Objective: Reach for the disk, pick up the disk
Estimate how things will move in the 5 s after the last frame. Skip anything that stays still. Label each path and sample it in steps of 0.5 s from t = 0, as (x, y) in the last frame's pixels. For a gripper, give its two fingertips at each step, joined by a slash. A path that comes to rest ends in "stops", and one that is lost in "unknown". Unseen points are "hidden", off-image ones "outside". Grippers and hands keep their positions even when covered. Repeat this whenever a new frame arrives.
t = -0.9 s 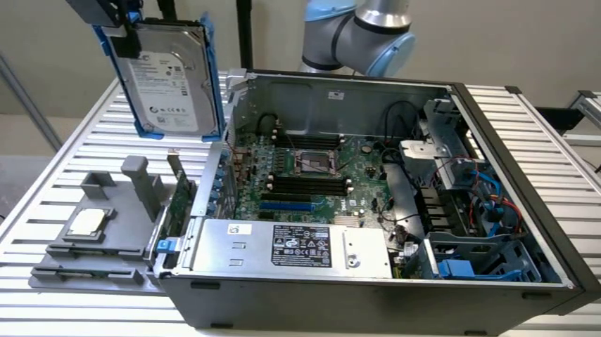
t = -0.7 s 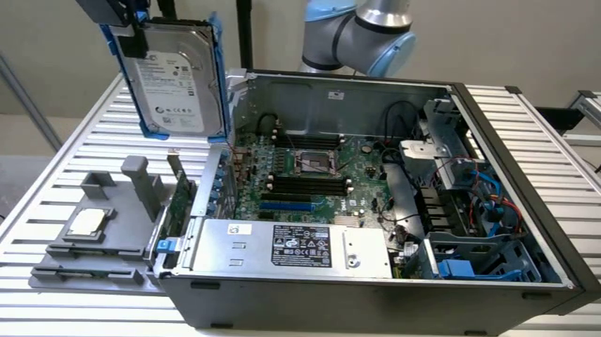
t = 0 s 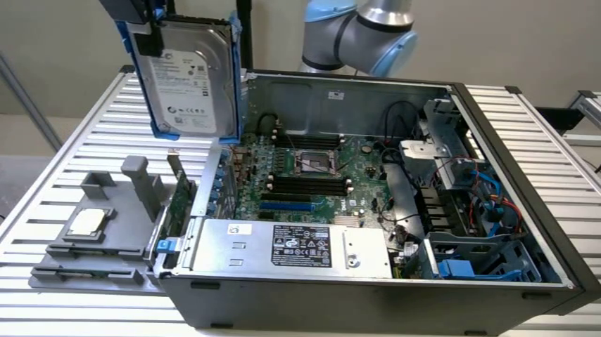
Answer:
hard disk in blue caddy: (185, 81) (201, 79) (218, 80) (236, 85) (254, 90) (269, 96) (285, 101) (309, 108) (332, 115) (356, 121) (379, 125)
black robot gripper: (151, 56)/(156, 47) (168, 54)/(172, 44) (185, 54)/(188, 45) (203, 59)/(206, 50) (220, 65)/(223, 56) (236, 71)/(238, 61) (253, 76)/(255, 67) (277, 83)/(278, 73) (302, 89)/(302, 79) (327, 95)/(326, 84) (352, 99)/(349, 89)

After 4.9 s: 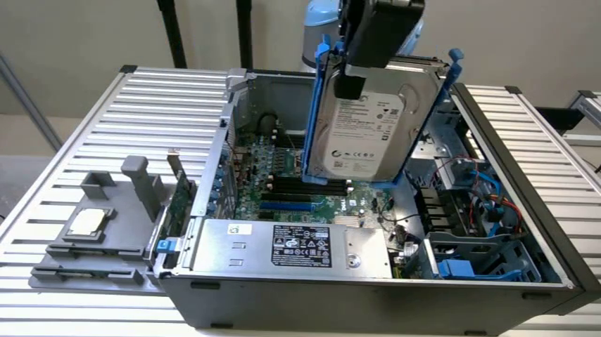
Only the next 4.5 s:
hard disk in blue caddy: (375, 124) (398, 128) (421, 131) (444, 135) (465, 139) (488, 143) (505, 148) (520, 153) (536, 157) (551, 162)
black robot gripper: (347, 98)/(345, 88) (371, 103)/(368, 93) (396, 108)/(392, 97) (422, 112)/(416, 102) (446, 117)/(439, 107) (472, 123)/(464, 111) (493, 128)/(484, 117) (514, 134)/(504, 122) (534, 139)/(523, 127) (555, 145)/(543, 133)

